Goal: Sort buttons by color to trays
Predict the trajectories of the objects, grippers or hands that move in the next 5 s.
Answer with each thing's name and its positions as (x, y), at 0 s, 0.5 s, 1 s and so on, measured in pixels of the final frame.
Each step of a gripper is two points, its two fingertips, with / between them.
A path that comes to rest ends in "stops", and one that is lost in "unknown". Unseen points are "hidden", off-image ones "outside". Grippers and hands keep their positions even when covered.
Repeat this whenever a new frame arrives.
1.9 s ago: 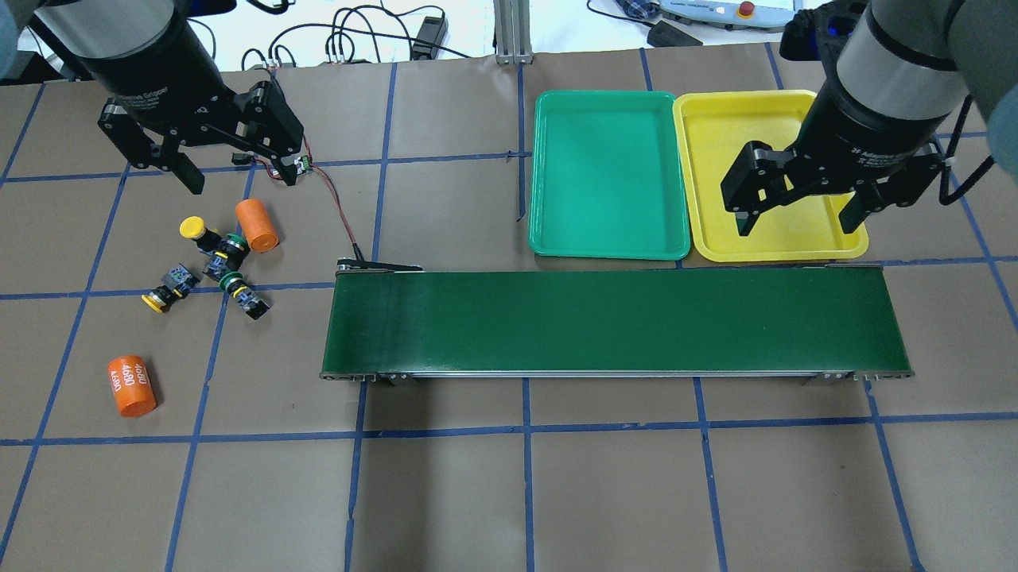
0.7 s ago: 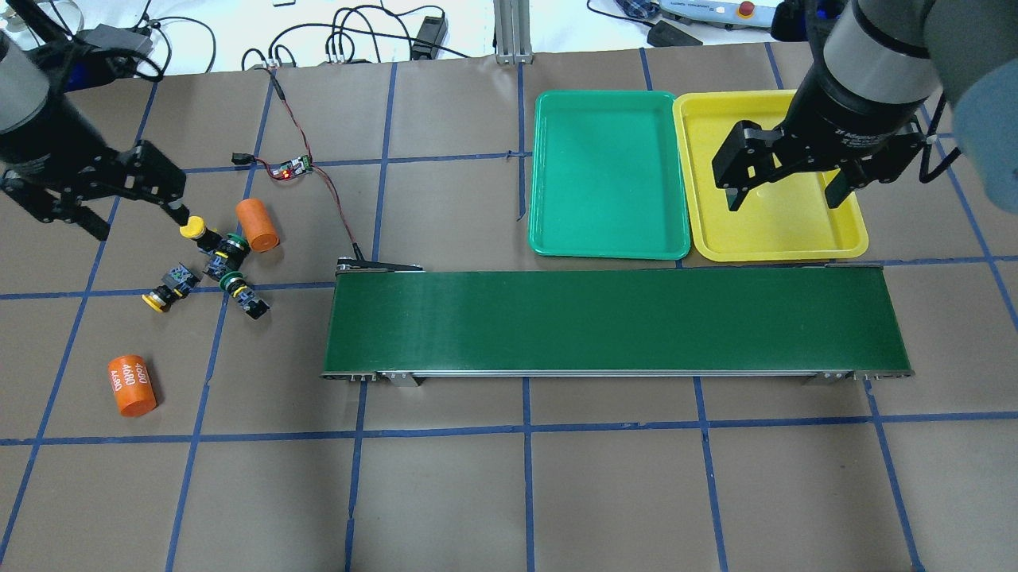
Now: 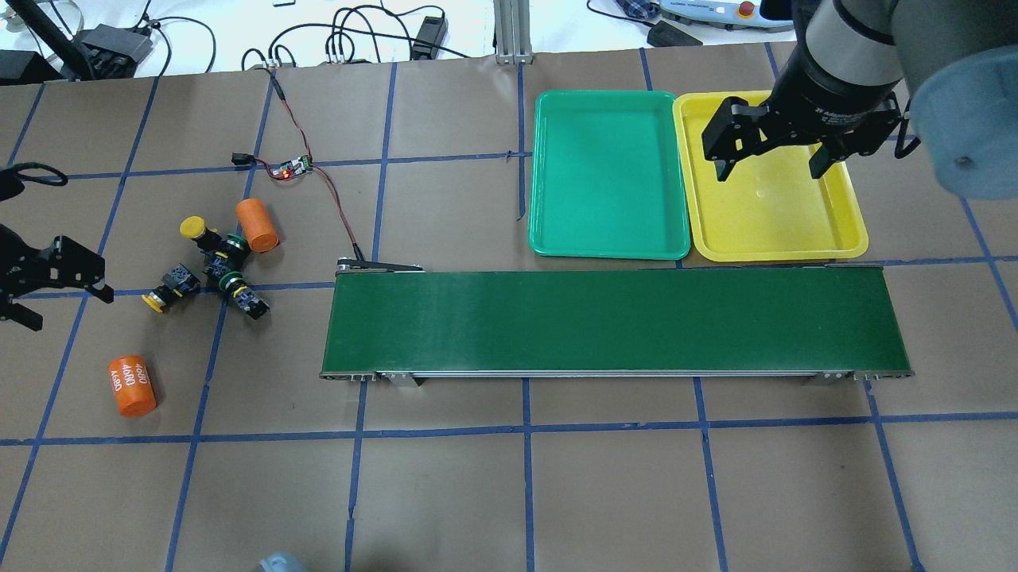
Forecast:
orange cylinder labeled 4680: (132, 386) (132, 386) (132, 386) (128, 384) (139, 365) (175, 326) (288, 306) (376, 317) (394, 326) (408, 323) (426, 313)
robot's left gripper: (53, 354)/(117, 327) (85, 386)/(145, 359) (104, 389)/(158, 365) (121, 390)/(150, 377) (85, 354)/(117, 339) (178, 314)/(210, 293) (314, 311)/(334, 284) (366, 332)/(382, 305) (373, 332)/(395, 294) (312, 300)/(354, 253) (205, 259)/(259, 227)
robot's right gripper: (720, 171)/(805, 169) (715, 177)/(796, 176) (714, 175)/(796, 174) (714, 173)/(797, 172) (715, 169)/(797, 168) (715, 166)/(798, 165) (716, 163)/(800, 162) (727, 176)/(816, 175) (731, 204)/(821, 202) stops

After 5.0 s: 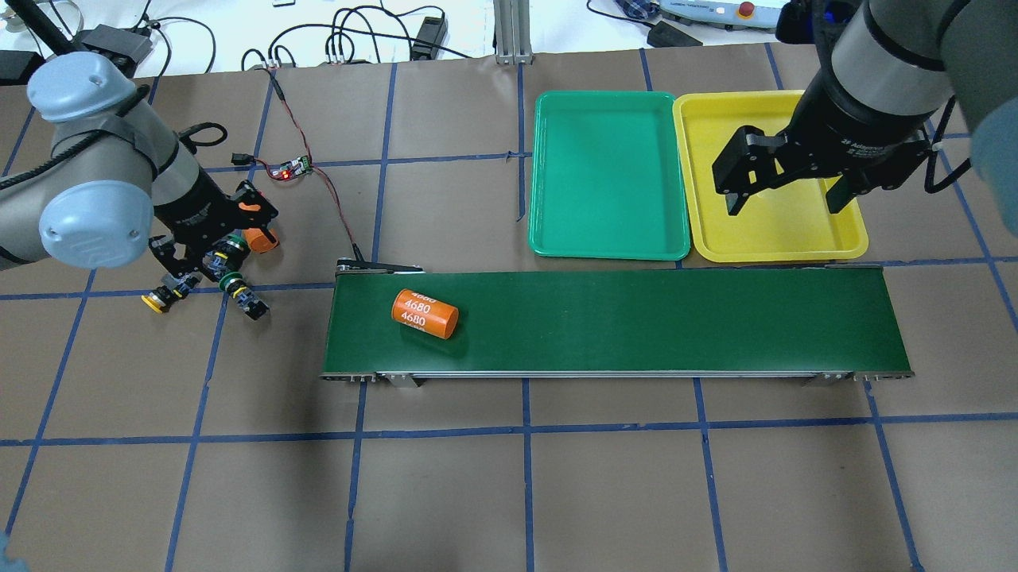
orange cylinder labeled 4680: (425, 313) (448, 303) (459, 308) (472, 311) (486, 311) (498, 311) (515, 311) (531, 312) (546, 312) (561, 313) (576, 313)
plain orange cylinder: (256, 224) (256, 224) (256, 224) (256, 224) (255, 220) (249, 212) (344, 248) (366, 268) (382, 287) (397, 306) (411, 310)
robot's left gripper: (207, 262)/(261, 230) (190, 199)/(243, 175) (220, 205)/(270, 187) (238, 224)/(284, 209) (259, 232)/(280, 225) (270, 227)/(281, 220) (351, 273)/(359, 263) (394, 301)/(400, 290) (397, 318)/(402, 307) (395, 330)/(404, 307) (388, 334)/(406, 288)
robot's right gripper: (734, 206)/(826, 205) (735, 214)/(827, 212) (736, 216)/(828, 214) (737, 219)/(830, 216) (737, 220)/(830, 218) (737, 220)/(829, 218) (736, 221)/(828, 219) (736, 222)/(828, 220) (736, 230)/(827, 228) (733, 249)/(824, 247) (732, 252)/(822, 250)

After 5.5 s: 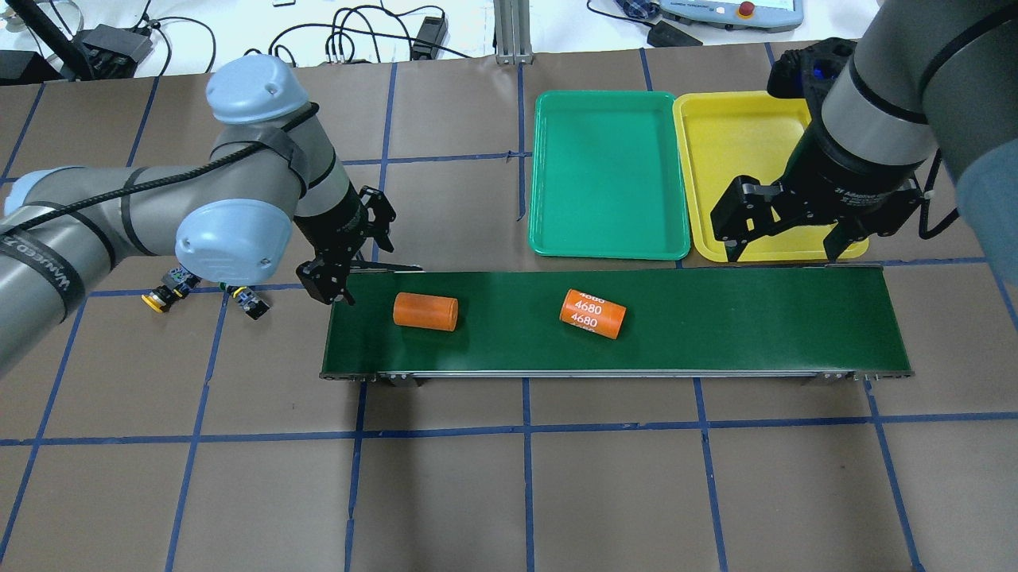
orange cylinder labeled 4680: (592, 313) (609, 313) (624, 313) (640, 315) (655, 314) (667, 313) (686, 313) (698, 314) (711, 315) (727, 315) (742, 315)
plain orange cylinder: (425, 311) (440, 313) (455, 313) (470, 313) (485, 313) (497, 313) (514, 313) (526, 313) (540, 313) (555, 313) (571, 313)
green push button: (243, 296) (243, 296) (243, 296) (243, 296) (242, 297) (259, 288) (333, 299) (359, 306) (378, 308) (394, 307) (409, 307)
robot's left gripper: (351, 301)/(385, 253) (226, 284)/(276, 241) (194, 287)/(243, 251) (231, 307)/(275, 276) (233, 313)/(260, 296) (271, 294)/(291, 287) (329, 306)/(351, 305) (352, 310)/(379, 310) (277, 263)/(340, 258) (169, 228)/(225, 230) (164, 213)/(210, 223)

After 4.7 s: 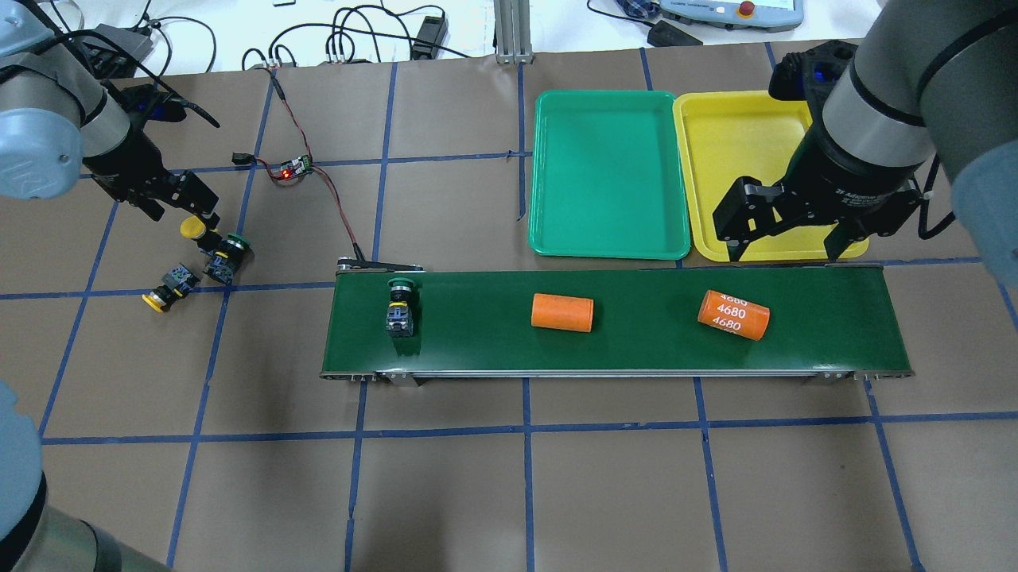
orange cylinder labeled 4680: (733, 315) (749, 315) (764, 315) (779, 315) (793, 315) (808, 315) (822, 315) (836, 315) (849, 315) (865, 315) (877, 315)
plain orange cylinder: (562, 313) (577, 313) (592, 313) (607, 313) (620, 313) (634, 313) (647, 311) (661, 311) (674, 311) (690, 311) (702, 311)
green push button: (401, 307) (415, 307) (429, 307) (442, 307) (455, 307) (468, 307) (481, 307) (494, 307) (509, 307) (523, 307) (533, 307)
yellow push button: (200, 234) (200, 234) (200, 234) (197, 229) (202, 227) (285, 265) (354, 298) (352, 303) (372, 308) (413, 316) (425, 316)
robot's left gripper: (163, 218)/(214, 225) (167, 215)/(213, 224) (181, 230)/(222, 236) (192, 235)/(212, 238) (189, 226)/(213, 226) (285, 277)/(313, 273) (345, 302)/(373, 298) (339, 304)/(368, 301) (365, 312)/(398, 309) (354, 279)/(418, 268) (222, 235)/(284, 223)

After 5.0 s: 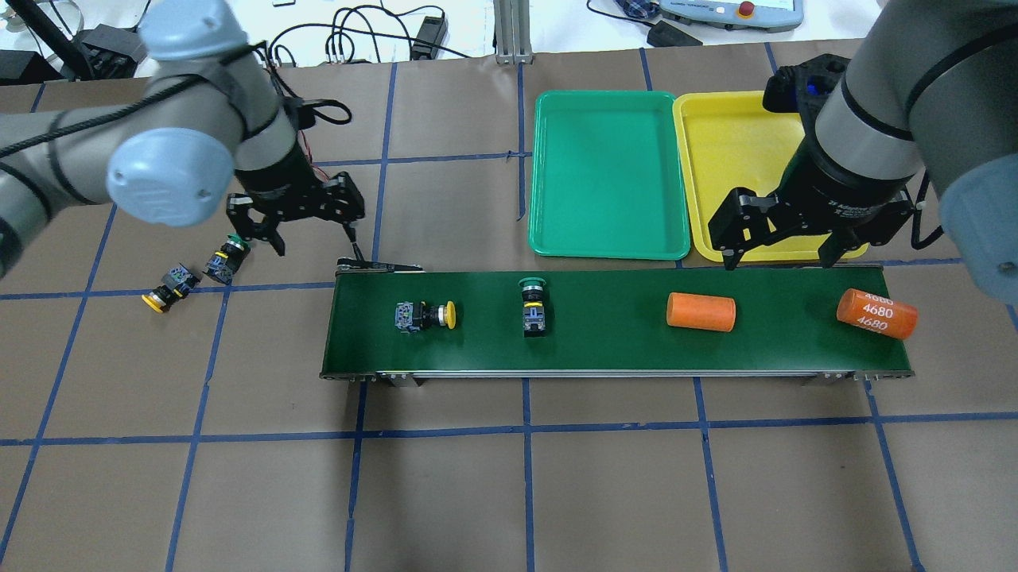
orange cylinder labeled 4680: (876, 315) (889, 315) (928, 340) (970, 369) (974, 384) (974, 384) (974, 384) (974, 384) (974, 384) (974, 384) hidden
plain orange cylinder: (702, 311) (714, 311) (731, 311) (748, 311) (763, 311) (781, 311) (800, 311) (813, 311) (830, 310) (844, 310) (859, 309)
green push button: (533, 307) (546, 307) (563, 307) (580, 307) (593, 307) (611, 307) (628, 307) (642, 305) (657, 290) (649, 231) (634, 207)
yellow push button: (425, 316) (438, 316) (454, 316) (472, 316) (484, 316) (501, 316) (519, 316) (531, 316) (547, 316) (561, 316) (576, 315)
green push button: (226, 257) (226, 257) (226, 257) (226, 257) (225, 255) (219, 237) (334, 240) (379, 272) (389, 308) (405, 310) (419, 310)
robot's left gripper: (229, 236)/(291, 225) (159, 222)/(211, 224) (177, 244)/(223, 253) (193, 262)/(238, 274) (215, 260)/(233, 266) (217, 241)/(235, 245) (322, 242)/(344, 243) (375, 284)/(397, 284) (381, 313)/(403, 312) (346, 288)/(401, 283) (246, 248)/(308, 240)
robot's right gripper: (730, 262)/(818, 260) (729, 261)/(817, 260) (727, 257)/(814, 256) (716, 256)/(800, 255) (670, 252)/(744, 258) (618, 268)/(686, 277) (605, 299)/(670, 307) (616, 309)/(668, 314) (646, 293)/(669, 294) (638, 226)/(660, 226) (629, 198)/(649, 198)

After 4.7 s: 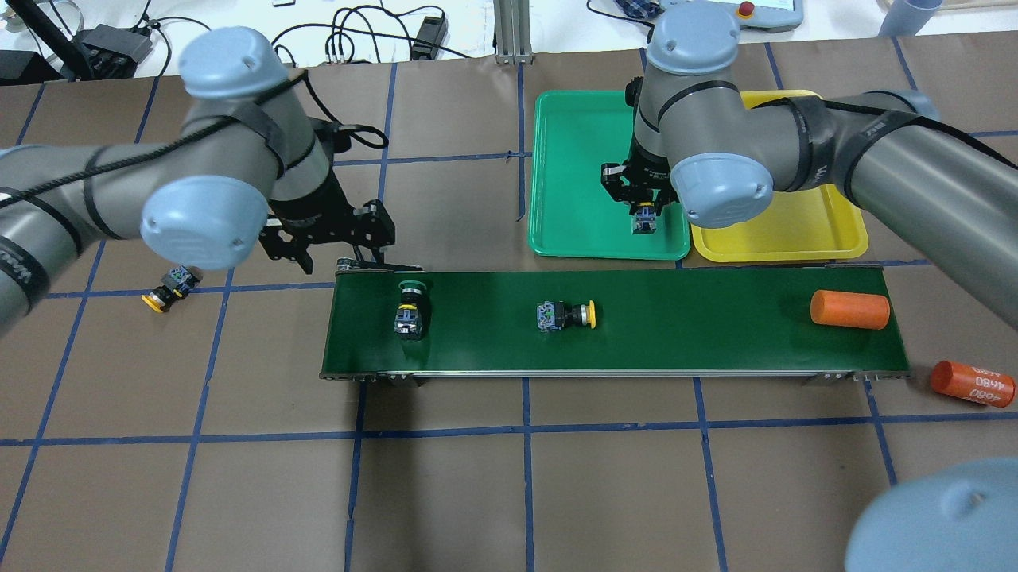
orange cylinder labeled 4680: (974, 384) hidden hidden (974, 384) (977, 396) (987, 428) (994, 459) (1000, 489) (1007, 519) (1012, 555) (1013, 569)
plain orange cylinder: (849, 310) (865, 308) (881, 308) (896, 308) (942, 342) (953, 337) hidden hidden hidden hidden (975, 296)
green push button: (644, 211) (627, 204) stops
yellow push button: (566, 316) (582, 315) (596, 315) (610, 315) (626, 315) (638, 316) (649, 316) (660, 315) (671, 315) (684, 281) (728, 237)
green push button: (410, 310) (425, 310) (439, 310) (453, 310) (467, 310) (479, 310) (491, 310) (503, 310) (515, 310) (535, 308) (549, 308)
yellow push button: (169, 289) (169, 289) (169, 289) (169, 289) (163, 289) (177, 286) (240, 294) (318, 307) (396, 321) (415, 321) (428, 321)
robot's left gripper: (307, 265)/(372, 255) (194, 248)/(253, 241) (159, 254)/(208, 258) (164, 275)/(207, 287) (160, 281)/(187, 291) (178, 279)/(199, 284) (270, 267)/(295, 265) (371, 294)/(397, 288) (388, 316)/(418, 310) (358, 271)/(419, 257) (311, 218)/(388, 209)
robot's right gripper: (635, 206)/(656, 207) (624, 194)/(659, 195) (623, 180)/(684, 191) (643, 221)/(695, 258) (654, 262)/(695, 311) (643, 275)/(678, 328) (640, 279)/(673, 330) (643, 286)/(676, 335) (654, 311)/(672, 335) (661, 282)/(682, 303) (705, 236)/(734, 250)

